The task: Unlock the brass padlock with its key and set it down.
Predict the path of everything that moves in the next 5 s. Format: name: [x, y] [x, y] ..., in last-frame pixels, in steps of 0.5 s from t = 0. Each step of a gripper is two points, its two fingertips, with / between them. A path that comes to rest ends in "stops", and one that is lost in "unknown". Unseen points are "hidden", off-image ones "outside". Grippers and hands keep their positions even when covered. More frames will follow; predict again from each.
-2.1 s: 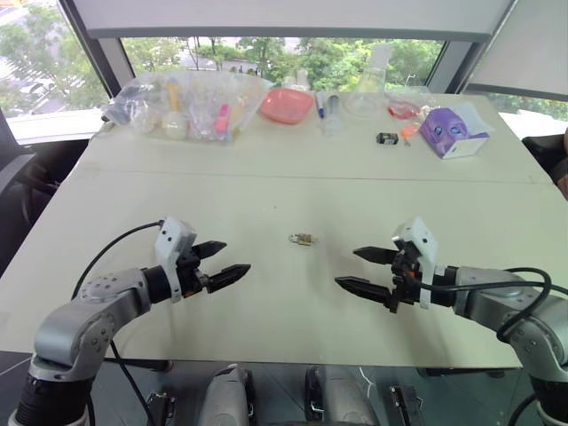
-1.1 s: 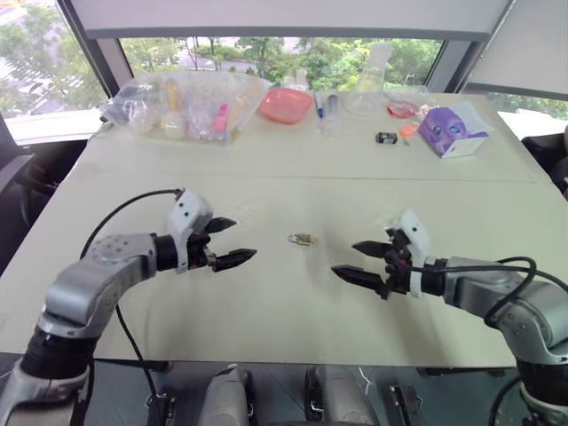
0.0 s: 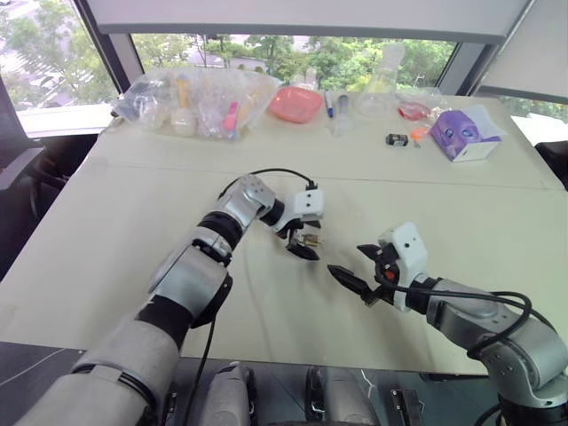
brass padlock: [309, 240] [303, 239] [297, 233] [292, 228] [290, 211] [302, 204] [302, 203] [302, 203] [302, 203] [299, 209] [301, 198]
small metal key: [321, 241] [313, 241] [307, 237] [303, 232] [304, 215] [317, 203] [318, 201] [319, 201] [319, 202] [316, 210] [317, 198]
left gripper: [321, 227]/[319, 259] [312, 237]/[311, 248] [306, 232]/[305, 244] [301, 226]/[298, 238] [300, 208]/[298, 222] [313, 196]/[312, 213] [313, 194]/[313, 211] [314, 194]/[313, 211] [314, 195]/[312, 212] [311, 201]/[309, 218] [312, 189]/[311, 207]
right gripper: [357, 247]/[328, 266] [357, 245]/[328, 264] [349, 237]/[321, 253] [342, 230]/[316, 241] [332, 217]/[310, 222] [328, 202]/[316, 202] [327, 200]/[323, 201] [325, 203]/[313, 203] [319, 202]/[316, 204] [320, 198]/[318, 200] [324, 200]/[315, 203]

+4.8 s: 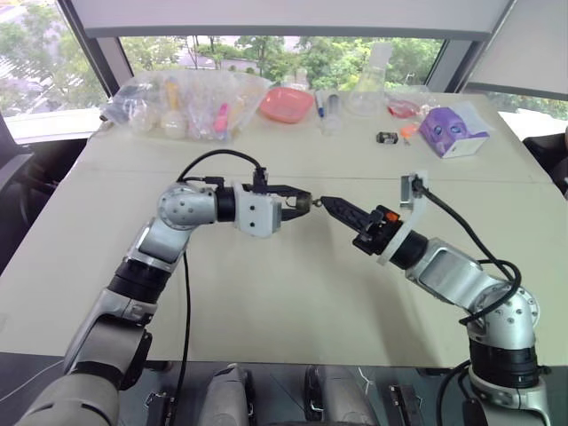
brass padlock: [299, 202] [303, 192] [299, 196] [299, 195] [300, 189] [297, 186] [286, 176] [300, 189] [300, 189] [297, 193] [304, 184]
small metal key: [316, 203] [319, 190] [315, 194] [315, 193] [316, 187] [312, 185] [302, 173] [317, 188] hidden hidden hidden
left gripper: [311, 193]/[309, 211] [313, 183]/[313, 200] [310, 187]/[309, 204] [309, 186]/[309, 202] [310, 179]/[309, 196] [307, 177]/[306, 192] [296, 165]/[296, 182] [311, 180]/[309, 198] [311, 181]/[310, 199] [299, 163]/[303, 205] [267, 164]/[283, 194]
right gripper: [323, 197]/[320, 199] [326, 205]/[306, 210] [323, 202]/[309, 205] [316, 196]/[312, 197] [315, 186]/[312, 187] [313, 184]/[311, 185] [323, 187]/[319, 188] [316, 188]/[297, 192] [307, 185]/[298, 190] [300, 188]/[293, 193] [307, 181]/[300, 184]

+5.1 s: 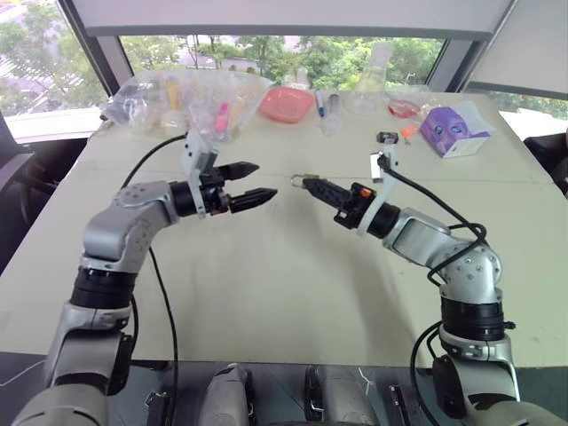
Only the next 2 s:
brass padlock: [306, 181] [303, 184] [304, 190] [313, 207] [315, 233]
left gripper: [259, 166]/[278, 191] [270, 161]/[289, 185] [273, 166]/[291, 190] [250, 195]/[269, 218] [247, 213]/[265, 233]
right gripper: [309, 178]/[302, 182] [306, 182]/[299, 185] [305, 189]/[298, 192] [312, 202]/[305, 206] [308, 219]/[301, 222]

